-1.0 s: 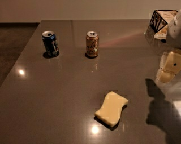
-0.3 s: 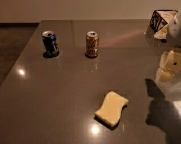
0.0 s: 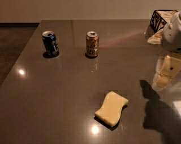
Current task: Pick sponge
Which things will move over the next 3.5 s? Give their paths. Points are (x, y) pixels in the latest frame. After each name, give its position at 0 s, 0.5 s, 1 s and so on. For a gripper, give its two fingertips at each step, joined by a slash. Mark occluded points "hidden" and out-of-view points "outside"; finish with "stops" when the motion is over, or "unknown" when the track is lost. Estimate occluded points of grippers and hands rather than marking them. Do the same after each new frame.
yellow sponge: (111, 109) (111, 109) (111, 109) (111, 109) (111, 109) (111, 109) (110, 104) (113, 90)
robot gripper: (148, 41)/(156, 89) (130, 55)/(147, 105) (111, 69)/(136, 123) (106, 79)/(133, 132) (103, 85)/(131, 138) (104, 93)/(120, 127) (104, 92)/(115, 118) (109, 80)/(118, 103)

